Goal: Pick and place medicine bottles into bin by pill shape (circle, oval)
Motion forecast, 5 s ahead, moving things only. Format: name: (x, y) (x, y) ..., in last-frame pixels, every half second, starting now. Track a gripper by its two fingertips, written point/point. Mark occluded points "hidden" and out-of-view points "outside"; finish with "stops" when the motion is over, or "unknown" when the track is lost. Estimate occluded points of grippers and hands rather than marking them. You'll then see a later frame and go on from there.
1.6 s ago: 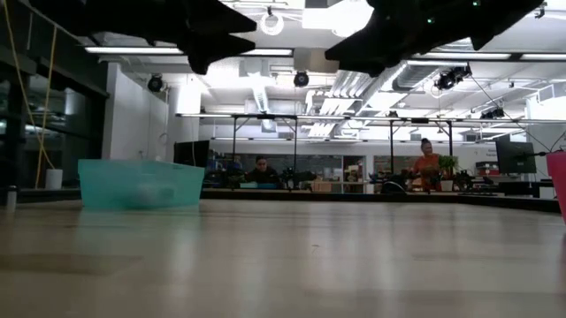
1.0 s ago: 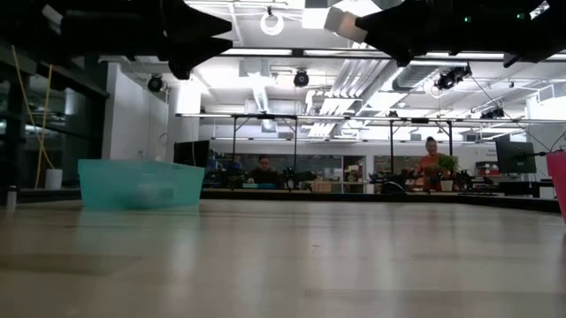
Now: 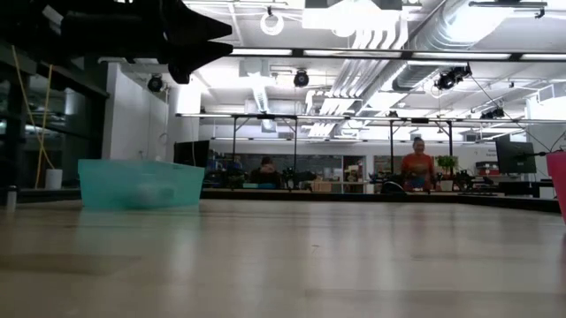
robot's left gripper: (232, 47)/(232, 32) (232, 48)/(232, 33) (232, 48)/(233, 33) (232, 49)/(233, 34) (232, 49)/(233, 34) (232, 48)/(233, 34) (233, 46)/(231, 31) (233, 47)/(232, 32) (233, 48)/(232, 33) (240, 53)/(236, 37) (129, 30)/outside
robot's right gripper: outside outside outside outside (408, 94)/(410, 112) (341, 23)/(337, 43) (343, 32)/(338, 51) (343, 31)/(338, 50) (343, 31)/(338, 50) (342, 36)/(339, 54) (342, 38)/(339, 56)

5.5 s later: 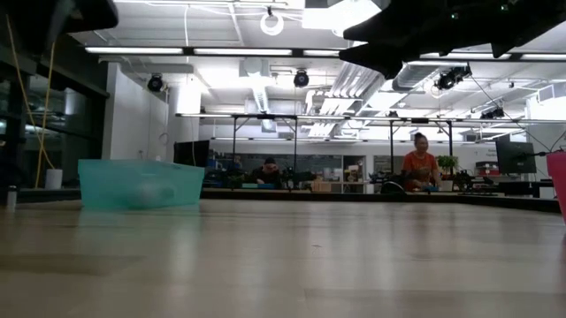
clear pill bottle: hidden hidden hidden hidden hidden hidden (264, 52) (299, 66) (284, 52) (266, 64) (196, 104)
robot's left gripper: (69, 59)/(17, 7) outside outside outside outside (42, 88)/outside (267, 45)/(263, 43) (285, 67)/(287, 61) (272, 55)/(273, 47) (272, 56)/(273, 47) (185, 91)/(190, 88)
robot's right gripper: (342, 38)/(339, 56) (342, 38)/(339, 56) (342, 38)/(339, 56) (342, 38)/(339, 57) (342, 39)/(339, 57) (342, 40)/(339, 58) (344, 50)/(341, 67) (346, 57)/(343, 73) (344, 47)/(340, 64) stops

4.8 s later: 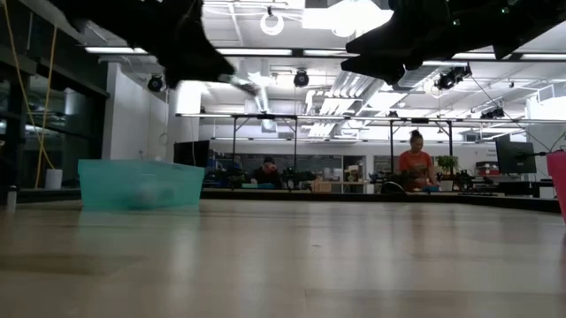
clear pill bottle: (239, 82) (131, 137) (138, 157) (143, 174) (144, 176) (145, 178) (151, 188) stops
robot's left gripper: (234, 79)/(237, 73) (126, 125)/(132, 127) (126, 148)/(132, 151) (142, 166)/(148, 168) (141, 168)/(146, 171) (140, 167)/(148, 171) (194, 112)/(205, 112) (257, 52)/(261, 41) (241, 55)/(242, 44) (241, 56)/(242, 45) (239, 79)/(241, 68)

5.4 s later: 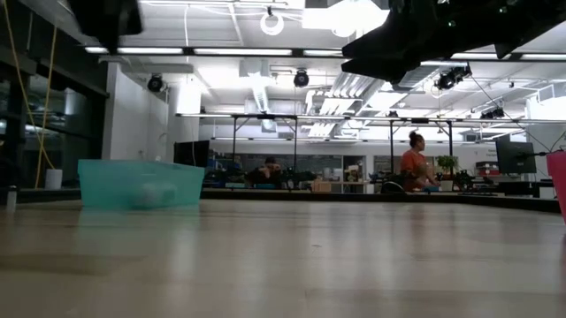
clear bottle with red pills: hidden hidden hidden hidden hidden hidden (50, 135) (220, 72) (292, 81) (236, 100) (180, 118)
robot's left gripper: (134, 57)/(128, 29) outside outside outside outside outside (74, 119)/(62, 117) (228, 48)/(229, 46) (278, 74)/(282, 70) (276, 80)/(280, 75) (231, 57)/(234, 54)

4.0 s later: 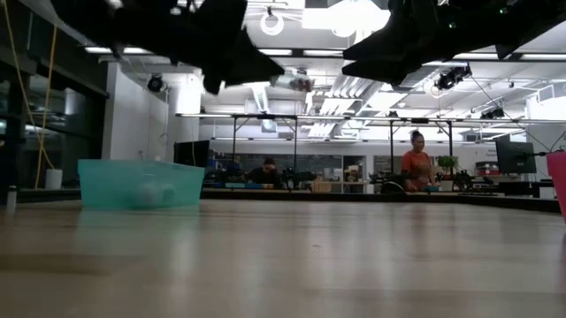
clear bottle with red pills: (292, 81) (236, 100) (180, 118) (130, 139) (102, 170) (104, 180) hidden hidden hidden hidden hidden
robot's left gripper: (278, 74)/(282, 70) (276, 80)/(280, 75) (231, 57)/(234, 54) (124, 126)/(128, 127) (111, 154)/(113, 156) (118, 159)/(117, 164) (182, 82)/(186, 76) (234, 40)/(238, 26) (230, 44)/(230, 28) (231, 44)/(230, 29) (232, 73)/(235, 60)

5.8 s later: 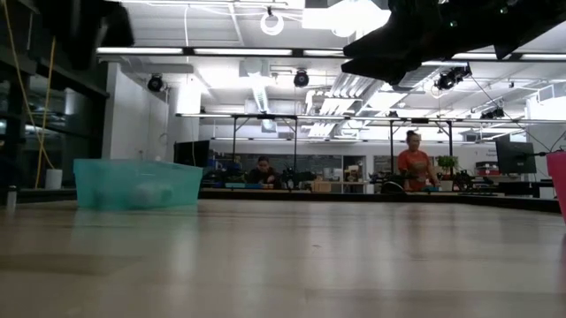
pale green pill bottle: hidden hidden hidden hidden hidden hidden (246, 55) (259, 62) (282, 75) (296, 83) (297, 82)
robot's left gripper: (104, 72)/(91, 48) outside outside outside outside outside (169, 63)/(160, 60) (275, 65)/(277, 61) (279, 82)/(282, 78) (280, 79)/(284, 74) (281, 79)/(284, 73)
robot's right gripper: (342, 54)/(341, 69) (343, 55)/(342, 69) (343, 56)/(342, 71) (343, 57)/(342, 71) (343, 57)/(342, 71) (343, 57)/(342, 71) (343, 58)/(342, 72) (341, 60)/(341, 75) (337, 70)/(338, 82) (337, 70)/(338, 82) (335, 64)/(336, 79)

